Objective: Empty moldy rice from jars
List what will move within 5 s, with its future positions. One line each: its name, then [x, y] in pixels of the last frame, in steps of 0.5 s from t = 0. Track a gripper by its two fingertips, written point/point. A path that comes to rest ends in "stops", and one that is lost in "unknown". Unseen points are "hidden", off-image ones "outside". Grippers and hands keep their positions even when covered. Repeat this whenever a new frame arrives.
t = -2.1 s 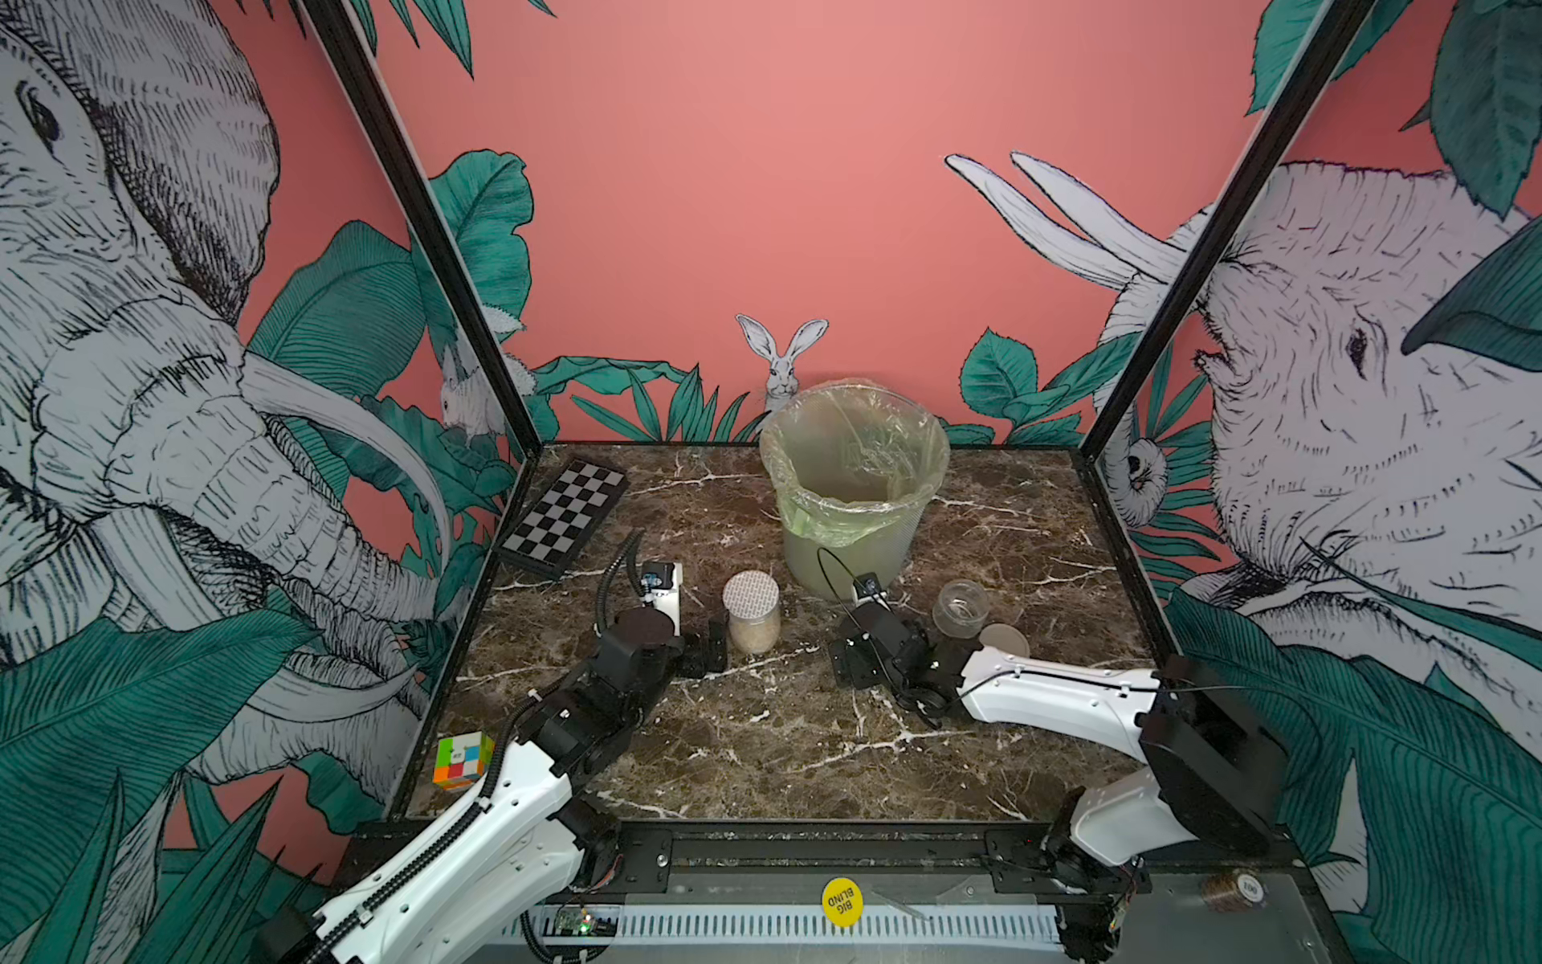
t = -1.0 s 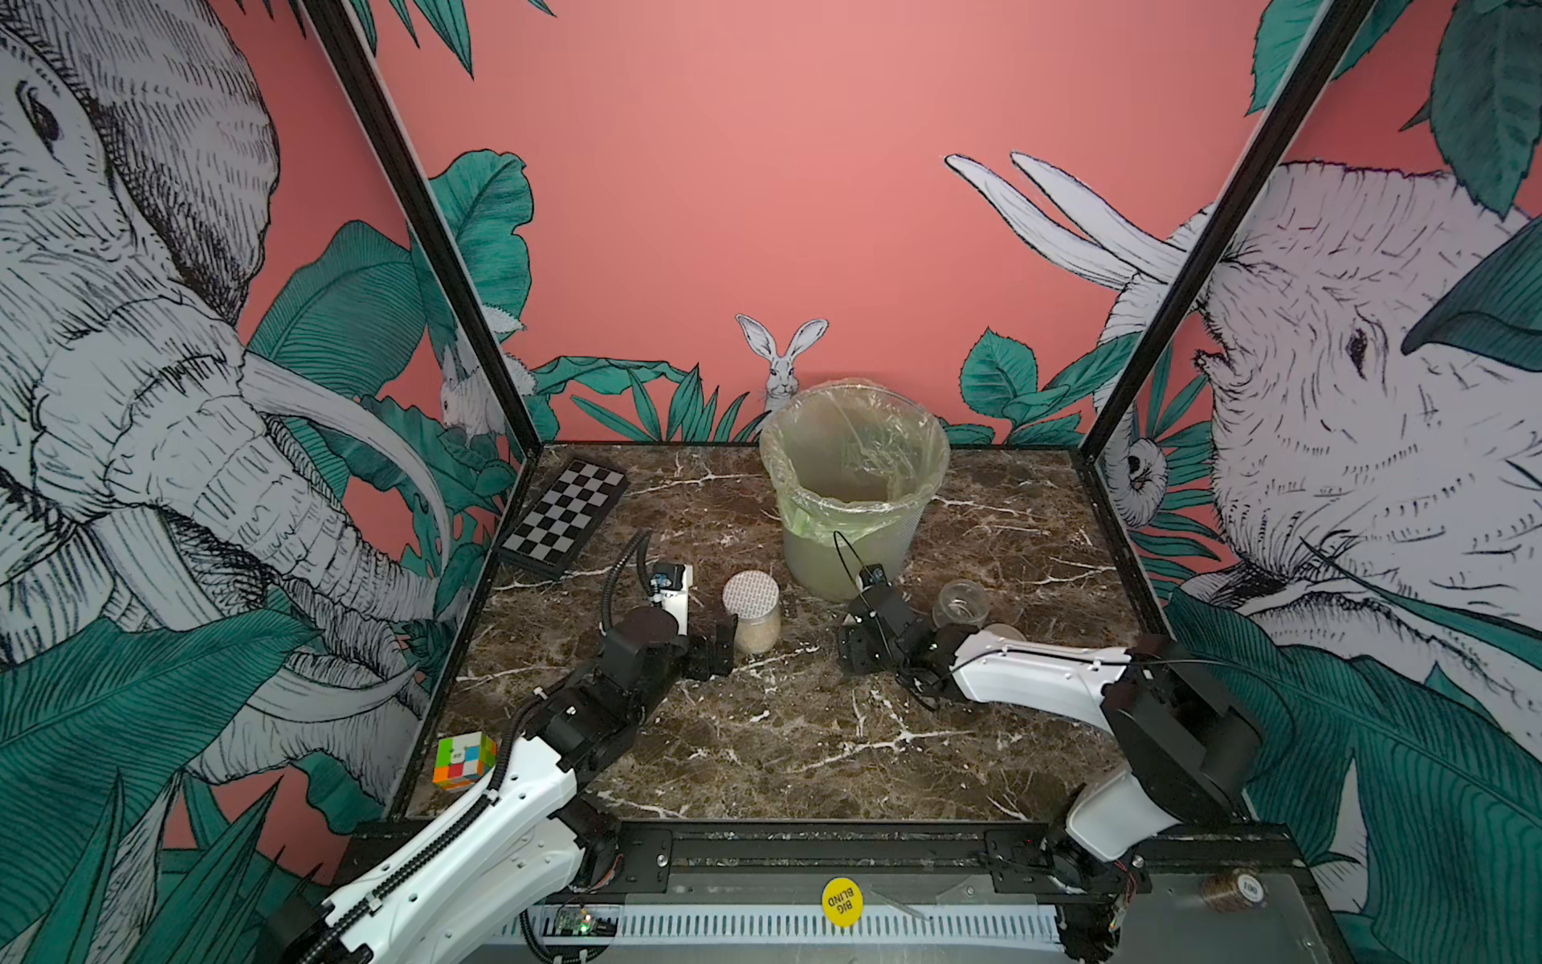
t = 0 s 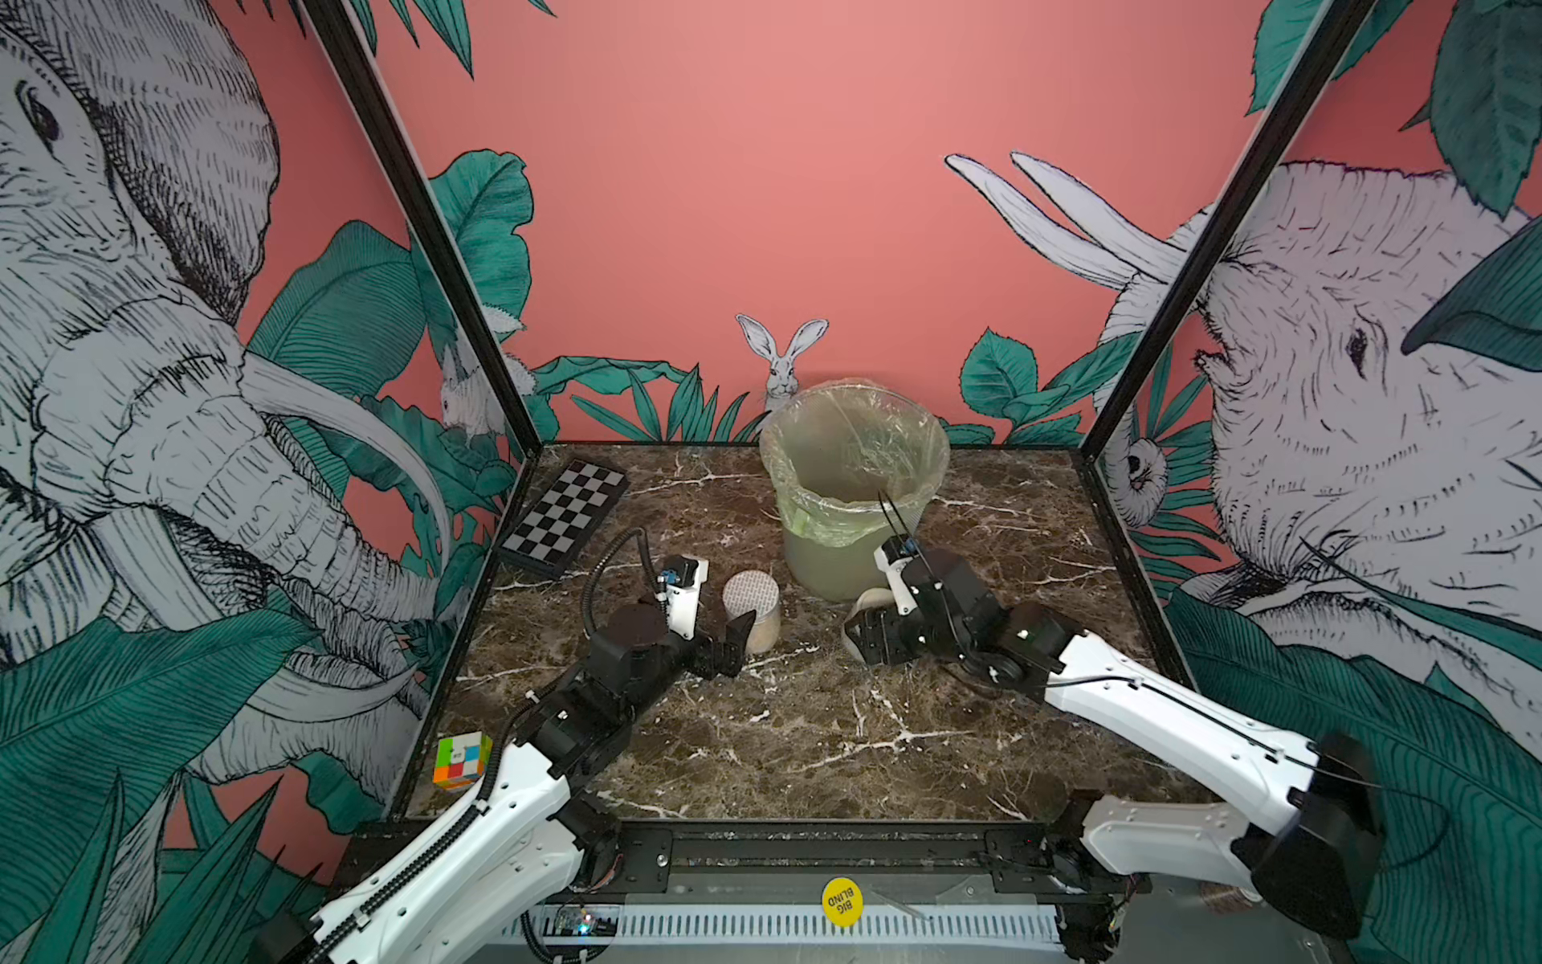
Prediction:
glass jar of rice: [870, 631] [905, 585] [908, 492] [895, 443] [889, 439] [883, 436] [880, 437] [882, 446] stops
beige jar lid: [875, 610] [915, 558] [919, 464] [905, 419] [900, 416] [895, 414] [892, 416] [894, 424] stops
robot's left gripper: [696, 592]/[753, 613] [719, 522]/[778, 555] [769, 461]/[822, 507] [812, 431]/[855, 486] [837, 428]/[874, 480] [844, 422]/[882, 473] [850, 424]/[886, 474] [855, 426]/[890, 476] [867, 434]/[898, 487] stops
robot's right gripper: [849, 626]/[892, 616] [887, 580]/[932, 567] [887, 472]/[931, 471] [873, 428]/[912, 436] [871, 412]/[907, 425] [864, 420]/[897, 435] [867, 415]/[900, 430] [870, 426]/[901, 442] stops

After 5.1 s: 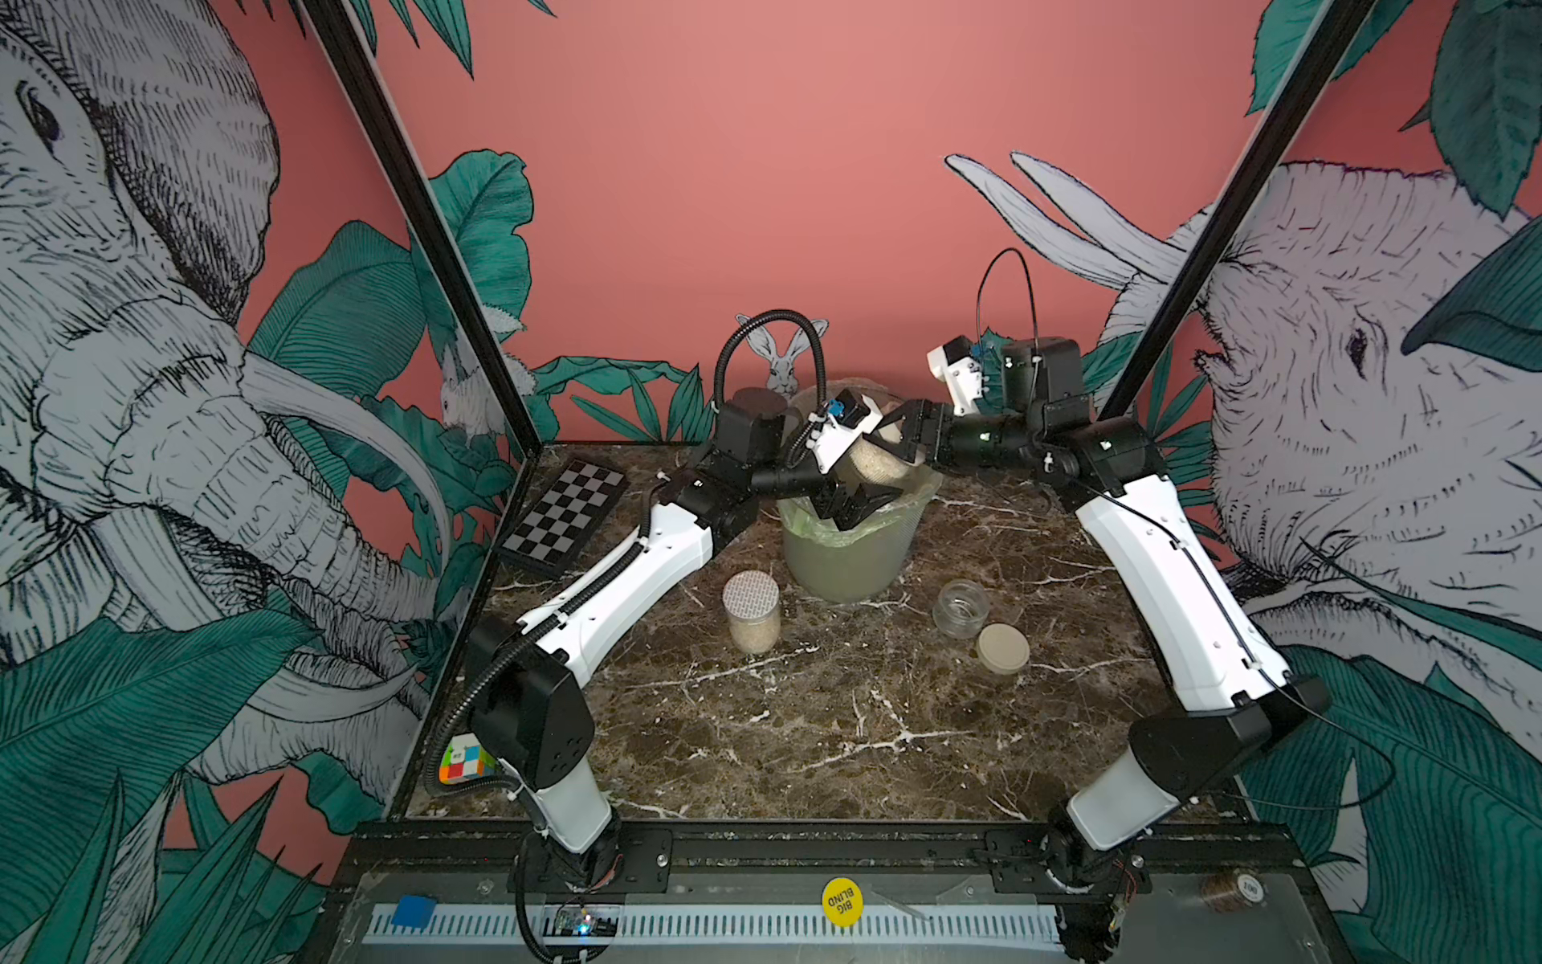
glass jar of rice: [882, 451] [882, 453] [879, 455] [879, 462] [876, 472] [896, 519] [896, 538] [897, 546] stops
beige jar lid: [894, 429] [894, 431] [894, 434] [896, 442] [896, 453] [920, 500] [916, 523] [916, 532] stops
robot's left gripper: [870, 440]/[899, 493] [871, 441]/[900, 491] [874, 444]/[899, 487] [878, 445]/[902, 489] [877, 458]/[901, 500] [893, 498]/[921, 555] [879, 515]/[909, 568] [880, 516]/[910, 569] [883, 518]/[912, 572] [887, 525]/[916, 579] [891, 533]/[916, 586]
robot's right gripper: [867, 433]/[896, 447] [864, 438]/[895, 451] [863, 442]/[894, 453] [865, 444]/[902, 457] [895, 469]/[932, 483] [940, 495]/[976, 521] [936, 517]/[970, 555] [915, 511]/[951, 548] [893, 521]/[933, 552] [897, 528]/[931, 547] [899, 545]/[926, 536]

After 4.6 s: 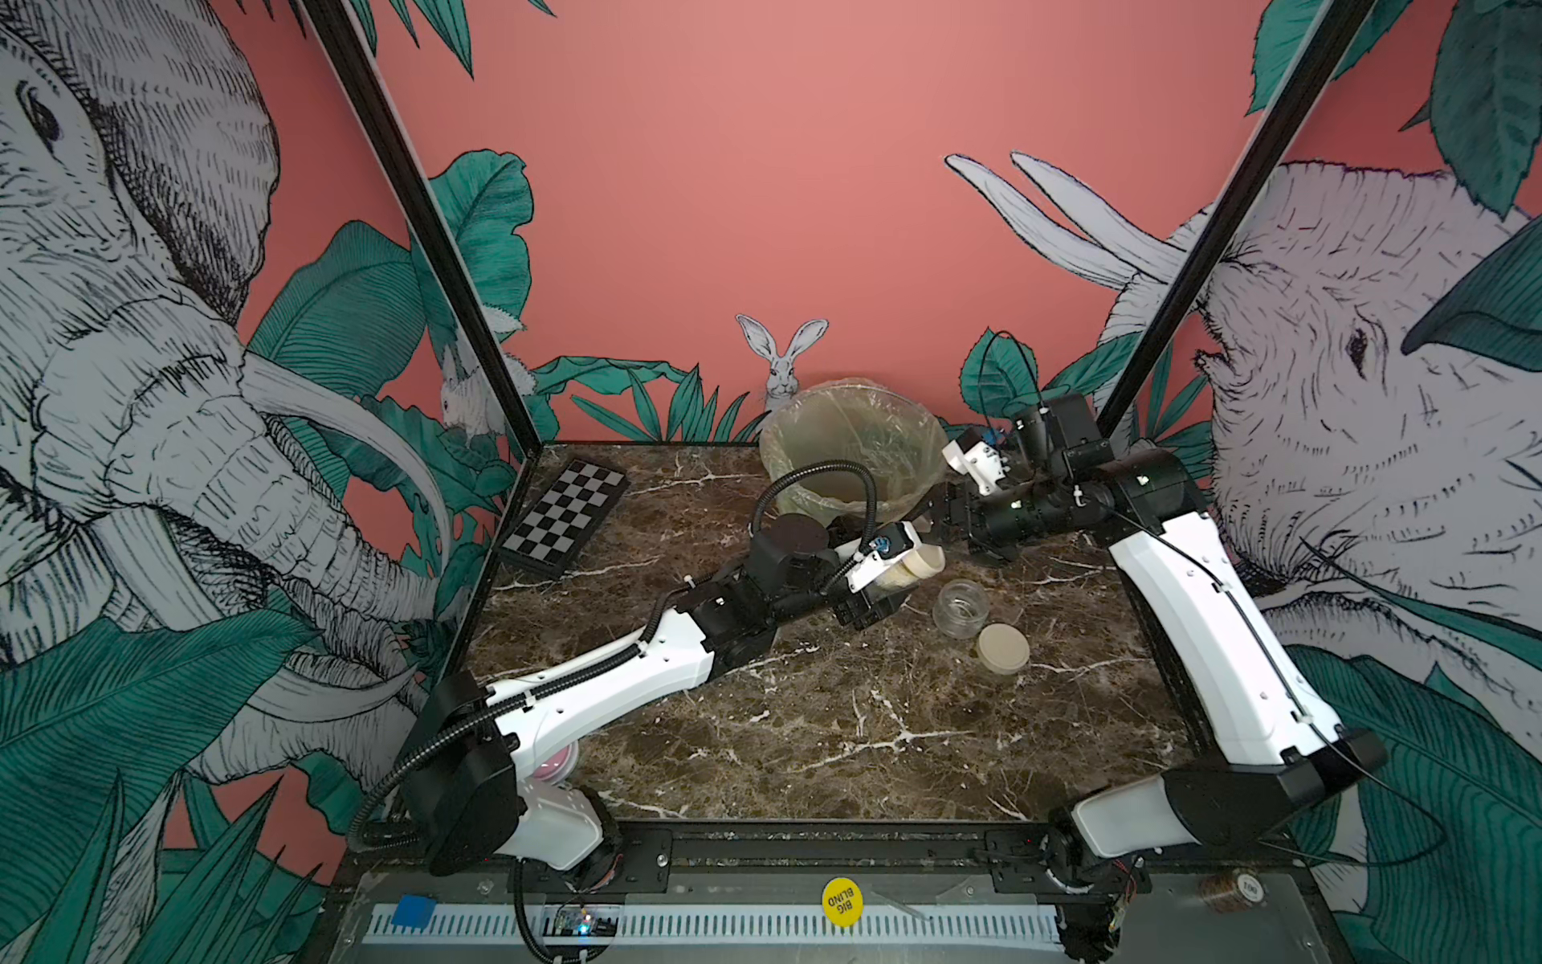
robot's right gripper: [896, 533]/[930, 550] [901, 548]/[925, 530] [907, 566]/[912, 514] [907, 569]/[909, 504] [934, 576]/[947, 510] [956, 480]/[990, 493] [912, 499]/[948, 539] [887, 511]/[927, 546] [885, 516]/[927, 542] [885, 524]/[919, 542] [897, 539]/[926, 525]

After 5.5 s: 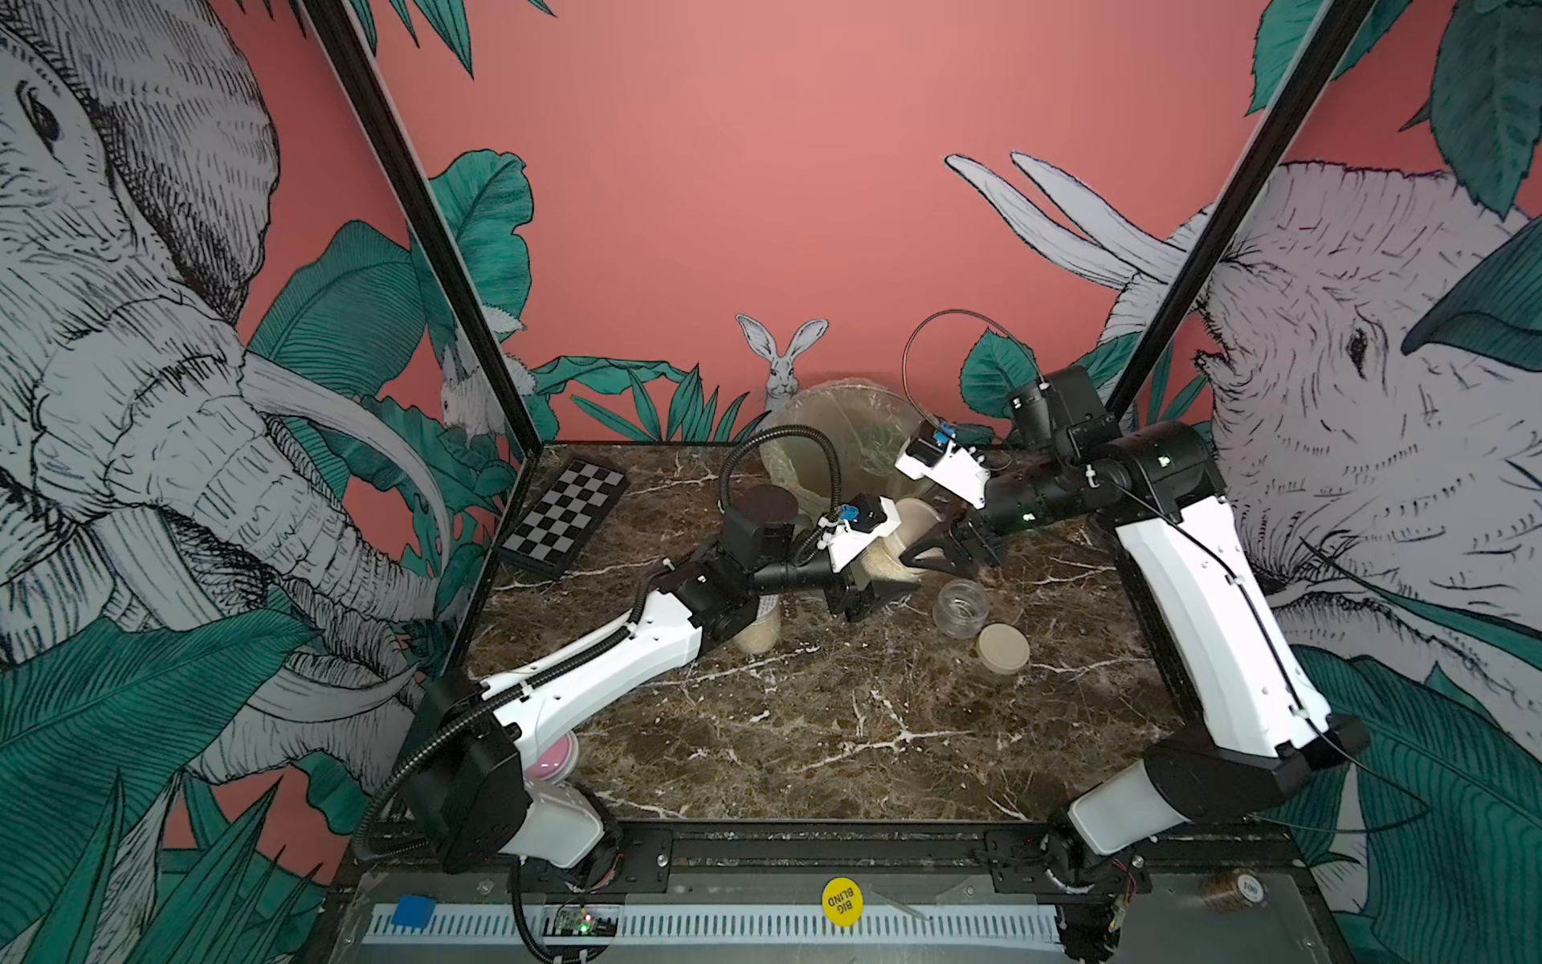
glass jar of rice: [894, 547] [889, 539] [888, 548] [881, 561] [867, 569] [826, 595] [805, 617] [796, 627] stops
beige jar lid: [913, 528] [908, 518] [906, 518] [917, 526] [935, 535] [920, 566] [918, 610] hidden hidden hidden [913, 701]
robot's left gripper: [897, 531]/[917, 585] [889, 524]/[910, 578] [889, 528]/[909, 584] [898, 549]/[912, 608] [866, 544]/[887, 601] [824, 575]/[849, 629] [797, 596]/[826, 646] [790, 611]/[820, 657] stops
robot's right gripper: [901, 557]/[915, 514] [898, 553]/[894, 501] [898, 550]/[886, 491] [915, 576]/[901, 516] [929, 568]/[928, 510] [908, 588]/[927, 553] [898, 633]/[930, 625] [905, 678]/[943, 673] [899, 691]/[938, 685] [891, 701]/[932, 693] [890, 703]/[937, 694]

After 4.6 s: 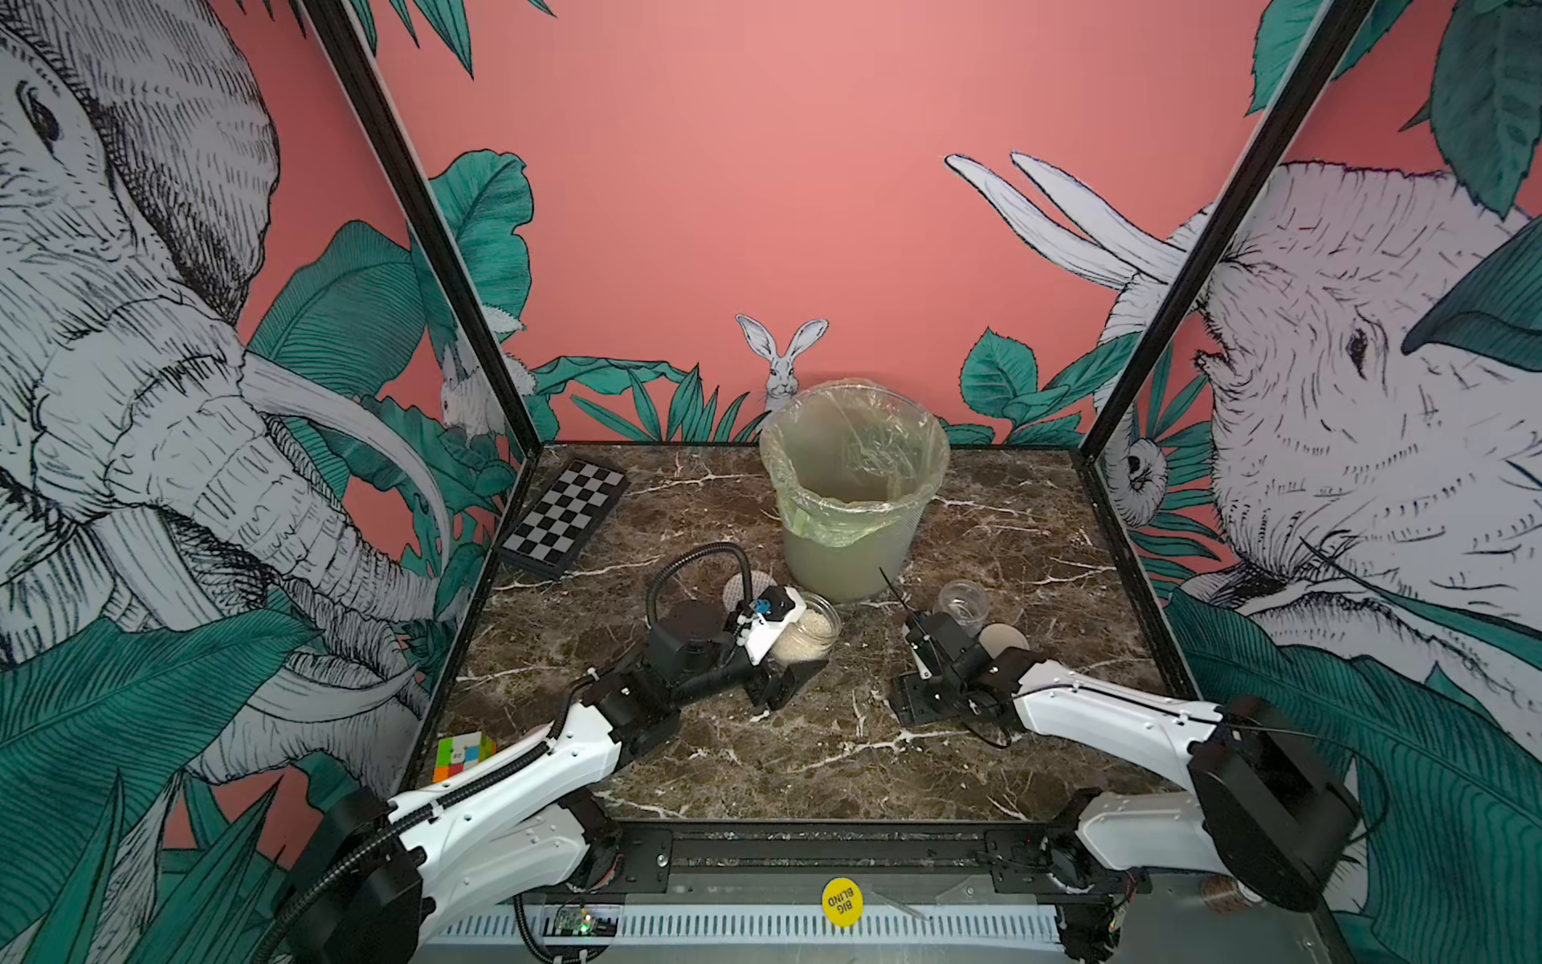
glass jar of rice: [802, 631] [805, 631] [805, 624] [811, 578] [856, 515] [862, 482] [855, 469] [850, 463] [848, 463] [848, 449] [848, 433]
robot's left gripper: [796, 616]/[826, 661] [797, 617]/[826, 662] [798, 609]/[828, 654] [797, 560]/[832, 608] [846, 497]/[881, 544] [855, 468]/[888, 513] [847, 449]/[879, 491] [858, 443]/[887, 486] [857, 444]/[887, 486] [854, 442]/[884, 483] [843, 426]/[881, 470]
robot's right gripper: [893, 700]/[933, 692] [887, 704]/[939, 694] [894, 680]/[948, 668] [938, 639]/[1001, 627] [963, 581]/[1031, 573] [904, 507]/[957, 511] [864, 455]/[904, 463] [841, 430]/[882, 438] [838, 432]/[874, 438] [836, 428]/[869, 434] [829, 406]/[863, 414]

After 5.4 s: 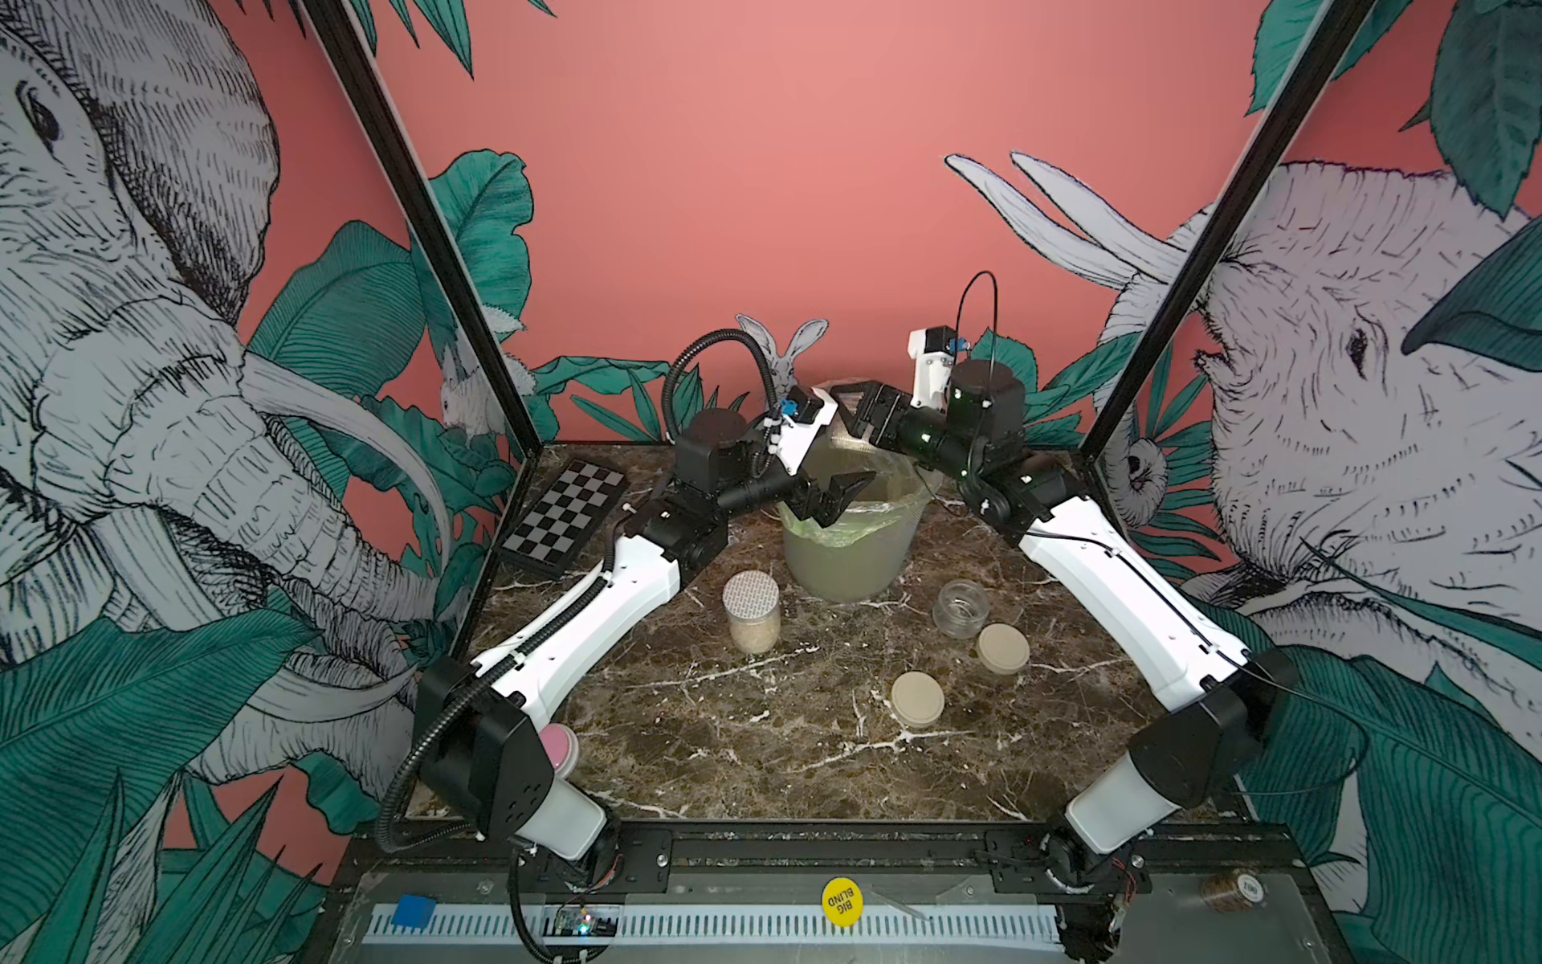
glass jar of rice: [848, 419] [855, 424] [866, 421] [880, 409] [873, 408] [857, 413] [845, 414] [832, 412] [826, 412] stops
robot's left gripper: [832, 430]/[874, 477] [834, 429]/[877, 476] [808, 430]/[860, 457] [800, 430]/[844, 421] [825, 461]/[862, 442] [825, 449]/[856, 429] [818, 426]/[846, 412] [833, 432]/[863, 422] [832, 434]/[866, 428] [828, 429]/[859, 424] [827, 424]/[856, 419]
robot's right gripper: [836, 391]/[870, 404] [835, 402]/[869, 416] [849, 396]/[882, 415] [876, 368]/[897, 401] [869, 365]/[885, 402] [854, 372]/[870, 409] [852, 373]/[868, 410] [845, 376]/[860, 413] stops

